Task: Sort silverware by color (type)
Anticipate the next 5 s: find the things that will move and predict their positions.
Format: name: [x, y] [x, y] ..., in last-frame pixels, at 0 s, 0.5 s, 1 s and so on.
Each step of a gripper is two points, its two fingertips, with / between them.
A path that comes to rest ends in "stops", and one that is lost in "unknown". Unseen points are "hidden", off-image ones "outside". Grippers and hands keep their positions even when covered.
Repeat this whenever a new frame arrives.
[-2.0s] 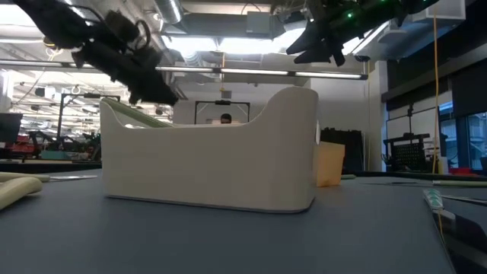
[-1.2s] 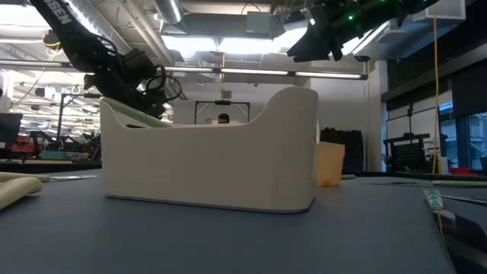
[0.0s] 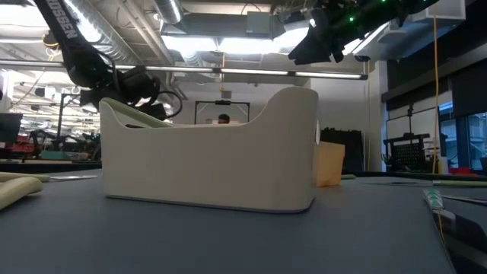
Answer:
teal plastic bin: hidden hidden hidden hidden [142, 122] [135, 125] [131, 126] [59, 150] stops
robot's left gripper: [161, 169]/[162, 168] [164, 168]/[165, 167] [168, 164]/[170, 163] [163, 169]/[164, 168] [155, 174]/[156, 175] [156, 174]/[157, 175] [164, 155]/[165, 154] [167, 131]/[168, 130] [169, 130]/[171, 127] [143, 102]/[144, 95] [133, 128]/[130, 121]

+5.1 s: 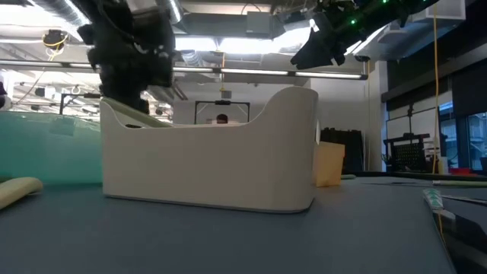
teal plastic bin: [57, 149] [82, 154] [103, 157] [110, 157] stops
robot's left gripper: [139, 138]/[136, 132] [169, 152]/[168, 149] [186, 135]/[187, 131] [189, 113]/[192, 112] [172, 122]/[177, 122] [160, 152]/[166, 152] [153, 173]/[158, 174] [152, 173]/[156, 174] [153, 173]/[155, 174] [157, 159]/[158, 159] [158, 128]/[161, 127]

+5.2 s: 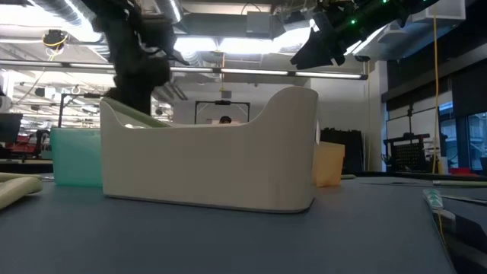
yellow-handled knife: hidden [119, 93] [97, 87] [112, 107] [115, 127] [108, 139] [105, 143] stops
robot's left gripper: [144, 122]/[147, 120] [115, 85]/[120, 80] [75, 78]/[82, 73] [85, 100]/[92, 96] [92, 114]/[100, 110] [92, 112]/[105, 104] [166, 83]/[175, 72] [188, 105]/[194, 101] [193, 151]/[199, 149] [196, 168]/[201, 166] [196, 169]/[200, 169]

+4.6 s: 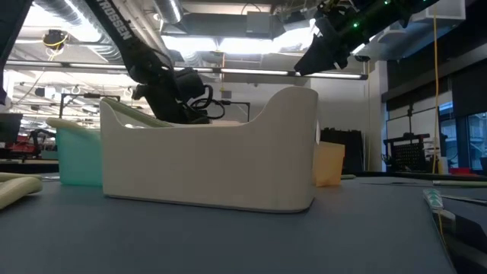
yellow-handled knife: hidden hidden hidden hidden hidden hidden [221, 101] [236, 65] [243, 48] [245, 42] [246, 40]
robot's left gripper: [196, 168]/[201, 167] [194, 169]/[199, 169] [185, 173]/[189, 174] [183, 180]/[188, 180] [185, 180]/[186, 181] [186, 167]/[187, 167] [208, 119]/[210, 118] [238, 61]/[240, 60] [247, 41]/[249, 39] [249, 36]/[251, 34] [249, 35]/[251, 34]
robot's right gripper: [296, 69]/[301, 74] [296, 69]/[301, 74] [296, 69]/[301, 74] [296, 69]/[301, 74] [296, 69]/[301, 74] [296, 69]/[301, 74] [291, 60]/[296, 66] [262, 32]/[269, 41] [257, 24]/[263, 34] [252, 26]/[258, 38] [253, 20]/[257, 33]

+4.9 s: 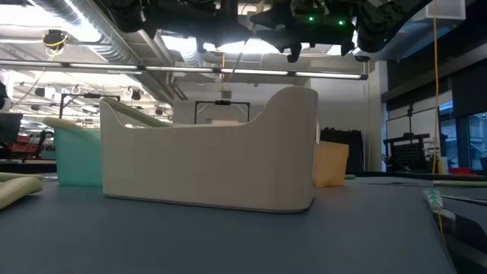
yellow-handled knife: [246, 40] [247, 39] [248, 39] [248, 39] [249, 41] [250, 44] [251, 49] [252, 59] [252, 68] [251, 67] [248, 63]
robot's left gripper: [249, 36]/[250, 34] [251, 33]/[253, 32] [250, 34]/[252, 33] [250, 37]/[251, 36] [250, 37]/[252, 36] [249, 38]/[254, 35] [247, 40]/[254, 36] [248, 65]/[254, 59] [222, 51]/[226, 42] [224, 29]/[225, 23] [230, 26]/[234, 19]
robot's right gripper: [253, 20]/[257, 33] [251, 18]/[256, 31] [252, 22]/[254, 28] [253, 25]/[254, 27] [253, 25]/[254, 27] [253, 24]/[254, 26] [255, 28]/[255, 29] [261, 58]/[262, 57] [248, 58]/[248, 57] [242, 48]/[243, 48] [240, 40]/[240, 40]

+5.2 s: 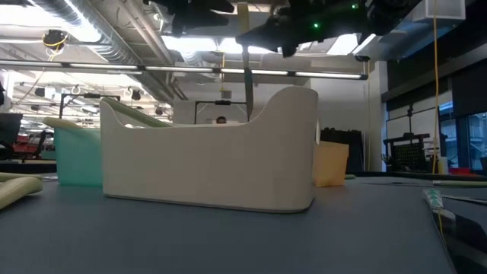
yellow-handled knife: [247, 61] [245, 47] [243, 36] [243, 34] [243, 33] [243, 29] [244, 27] [239, 38] [233, 50] [190, 63] [119, 74]
robot's left gripper: [228, 22]/[232, 11] [220, 27]/[226, 7] [228, 28]/[234, 7] [238, 23]/[244, 2] [249, 16]/outside [250, 14]/[252, 5] [249, 16]/[251, 7] [247, 14]/[248, 7] [241, 36]/[243, 30] [181, 33]/[185, 27] [47, 54]/[52, 49]
robot's right gripper: [238, 39]/[238, 38] [236, 33]/[236, 31] [235, 28]/[235, 25] [235, 26]/[235, 24] [235, 26]/[235, 24] [235, 26]/[235, 23] [236, 30]/[235, 19] [241, 45]/[243, 31] [247, 49]/[249, 34] [259, 50]/[260, 35] [263, 60]/[264, 46]

